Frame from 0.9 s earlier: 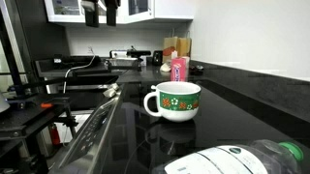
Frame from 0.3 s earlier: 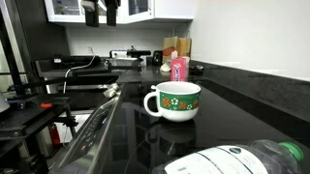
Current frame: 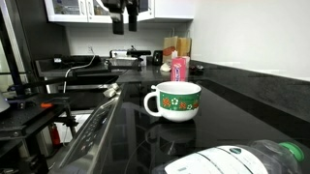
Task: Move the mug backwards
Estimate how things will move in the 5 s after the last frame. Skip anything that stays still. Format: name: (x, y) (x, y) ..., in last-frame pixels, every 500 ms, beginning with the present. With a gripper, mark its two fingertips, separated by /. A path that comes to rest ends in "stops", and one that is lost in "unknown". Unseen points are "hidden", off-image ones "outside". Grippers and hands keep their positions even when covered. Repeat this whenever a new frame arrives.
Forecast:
white mug with green floral band: (175, 101) (175, 101) (175, 101) (177, 102) (184, 103) (190, 97) (196, 92) (199, 90) (197, 90) stops
black robot gripper: (118, 34)/(133, 31) (161, 51)/(171, 47) (186, 92)/(193, 85) (191, 95)/(196, 89) (192, 95)/(195, 93) (195, 88)/(197, 87) (197, 82)/(199, 81) (198, 80)/(200, 79) (196, 81)/(197, 80) (194, 83)/(196, 81) (192, 83)/(196, 78)

